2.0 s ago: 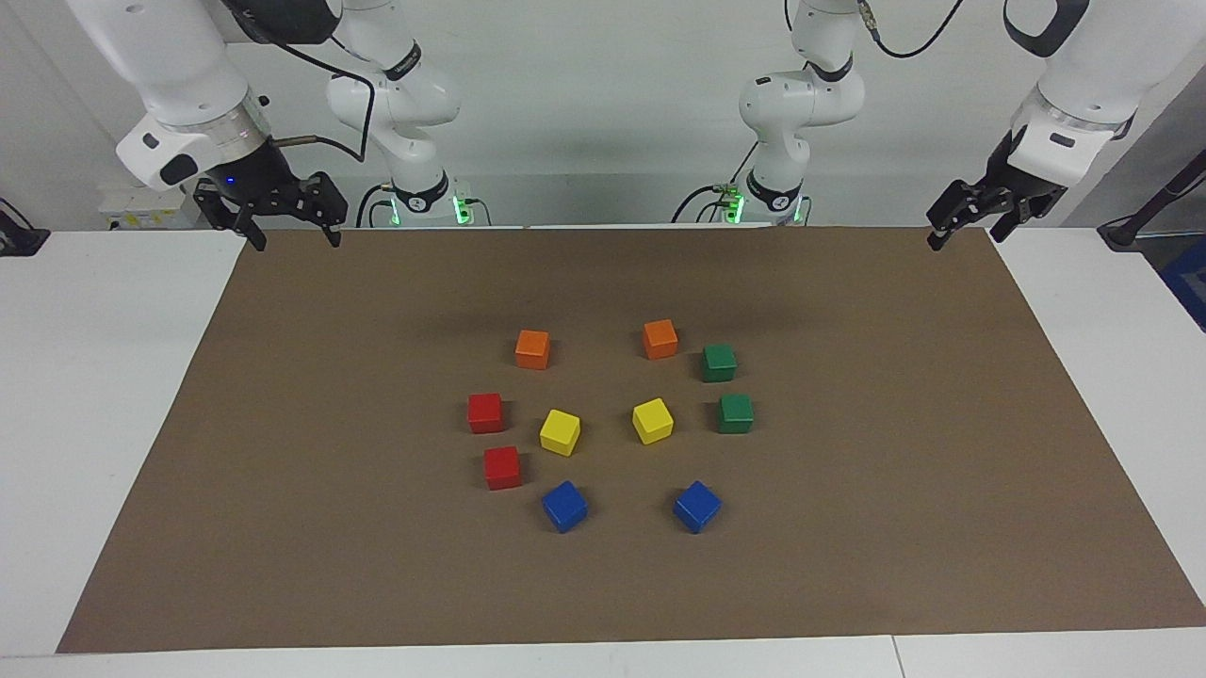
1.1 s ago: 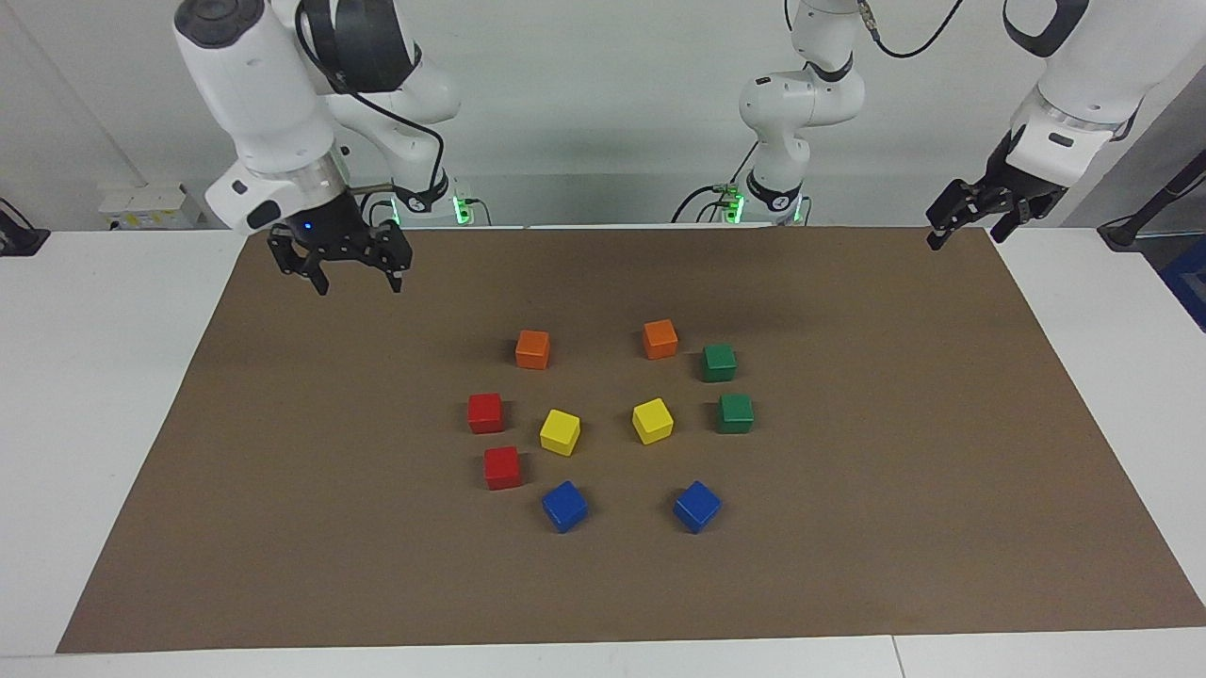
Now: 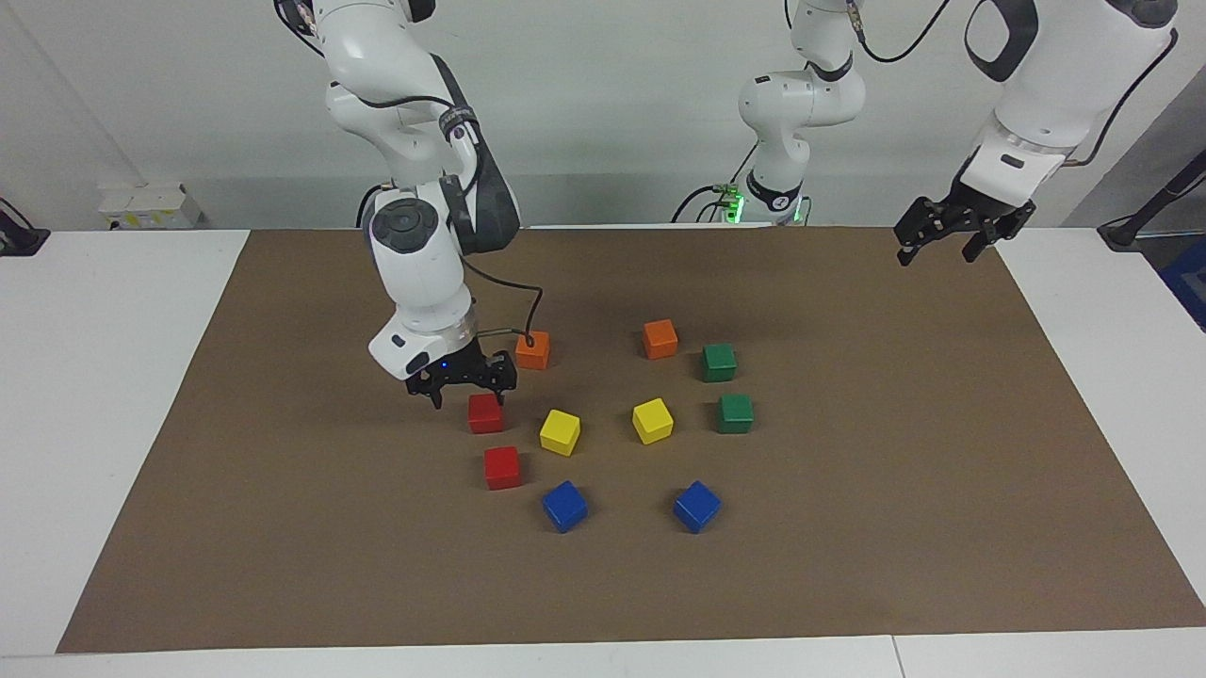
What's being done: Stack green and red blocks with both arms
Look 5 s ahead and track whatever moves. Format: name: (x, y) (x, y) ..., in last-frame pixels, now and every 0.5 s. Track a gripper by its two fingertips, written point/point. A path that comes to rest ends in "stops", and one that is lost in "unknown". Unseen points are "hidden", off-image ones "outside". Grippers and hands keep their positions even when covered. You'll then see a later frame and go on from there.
red block: (486, 412) (486, 412) (486, 412) (485, 413) (480, 414) (375, 424) (335, 441) stops
green block: (718, 362) (718, 362) (718, 362) (718, 362) (718, 362) (718, 362) (718, 362) (723, 361) (747, 360) (885, 339) (933, 339)
robot's left gripper: (905, 261)/(964, 257) (836, 286)/(896, 287) (760, 326)/(815, 327) (720, 350)/(773, 352) (712, 356)/(762, 360) (700, 354)/(749, 359) (690, 363)/(738, 368) (698, 369)/(727, 372) (725, 368)/(753, 369) (862, 345)/(891, 343) (913, 347)/(939, 345)
robot's right gripper: (441, 405)/(499, 403) (447, 411)/(502, 410) (458, 419)/(511, 419) (460, 422)/(511, 421) (471, 419)/(502, 419) (358, 428)/(392, 425) (321, 446)/(354, 443) (326, 450)/(358, 447) (326, 450)/(358, 447) (311, 442)/(366, 437) (301, 403)/(363, 394)

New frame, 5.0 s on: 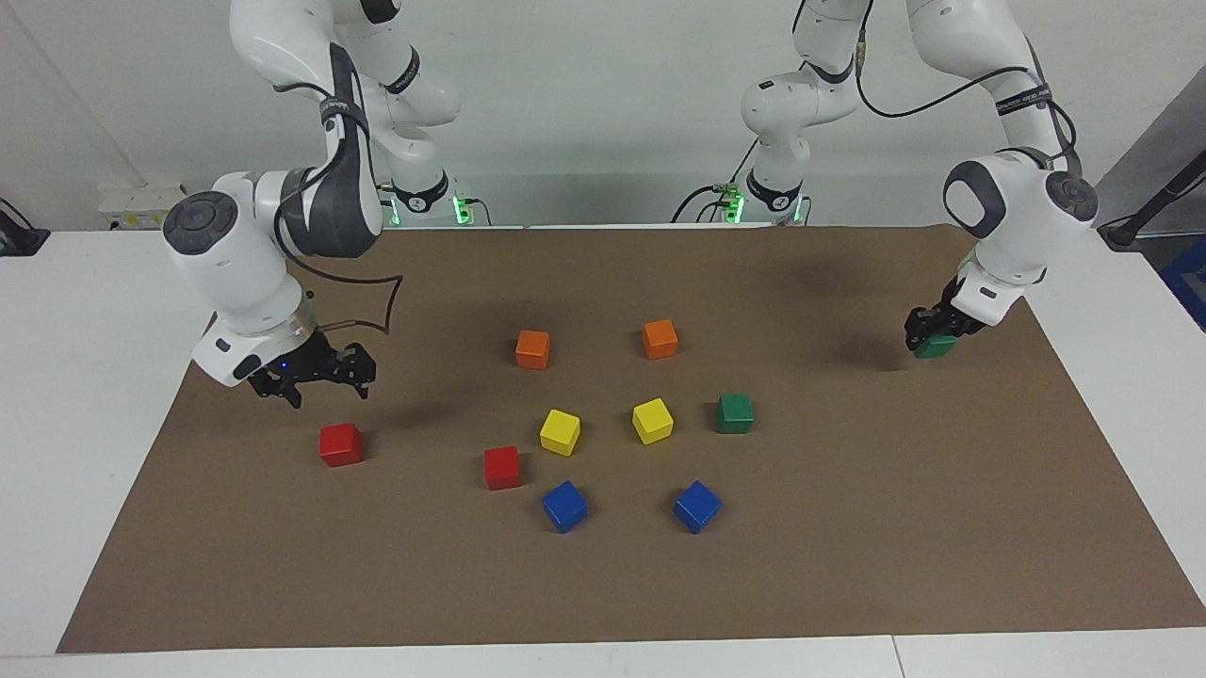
red block: (501, 467) (501, 467) (501, 467) (501, 467) (501, 467) (501, 467) (481, 460) (406, 427) (325, 422) stops
green block: (933, 339) (919, 352) (916, 360) stops
green block: (735, 412) (735, 412) (735, 412) (735, 412) (735, 412) (735, 412) (735, 412) (735, 412) (737, 412) (773, 398) (894, 351)
robot's left gripper: (913, 347)/(939, 345) (900, 359)/(926, 357) (898, 367)/(923, 366) (901, 368)/(927, 368) (916, 347)/(969, 351) (809, 363)/(866, 369) (738, 406)/(792, 413) (722, 420)/(773, 426) (714, 420)/(760, 426) (734, 416)/(764, 420) (874, 357)/(905, 356)
robot's right gripper: (301, 403)/(363, 395) (404, 391)/(469, 390) (448, 450)/(510, 452) (462, 471)/(523, 471) (477, 474)/(533, 473) (474, 472)/(529, 471) (471, 470)/(505, 470) (402, 419)/(440, 419) (303, 433)/(340, 428) stops

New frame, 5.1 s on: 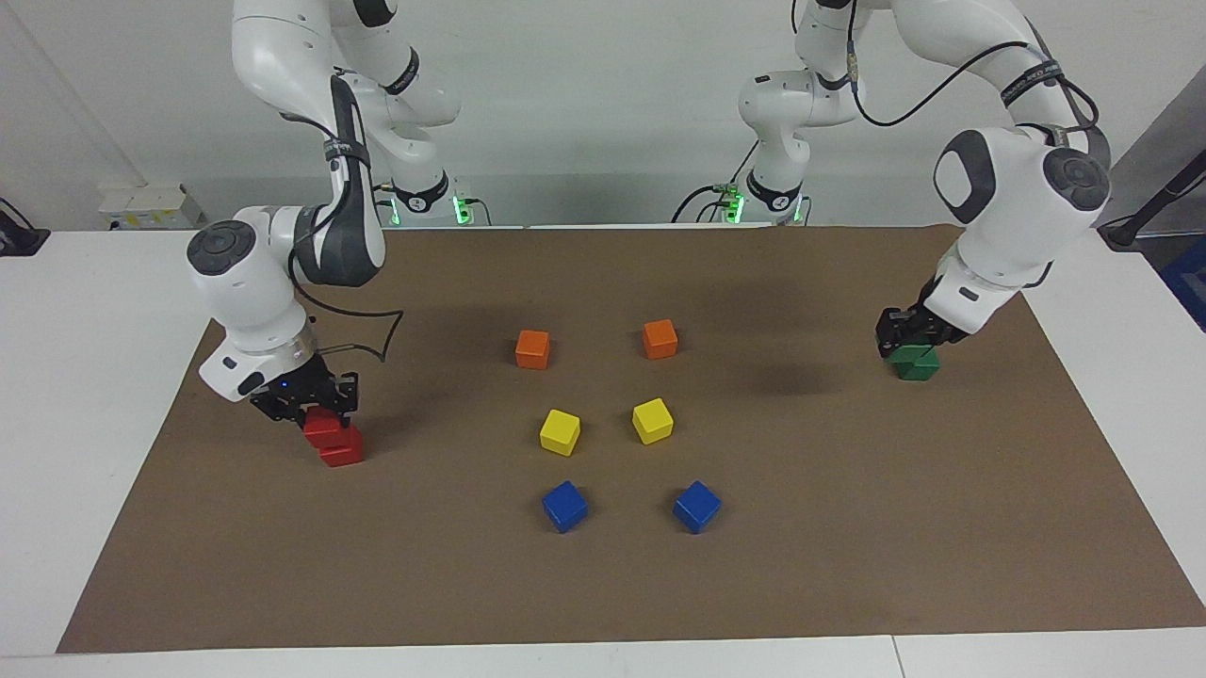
green block: (910, 345) (942, 347) stops
robot's left gripper: (887, 353)/(918, 352) (922, 357)/(949, 355) (925, 357)/(952, 355) (921, 360)/(948, 359) (921, 361)/(948, 360) (919, 358)/(956, 358) (919, 346)/(968, 347) (941, 315)/(996, 316) (932, 275)/(985, 268) (936, 232)/(991, 226) (918, 223)/(977, 218)
robot's right gripper: (309, 429)/(344, 425) (310, 430)/(345, 426) (311, 431)/(346, 427) (314, 432)/(348, 428) (314, 432)/(349, 428) (313, 435)/(348, 431) (313, 435)/(348, 431) (307, 435)/(350, 430) (296, 433)/(356, 426) (281, 407)/(346, 398) (265, 278)/(337, 269)

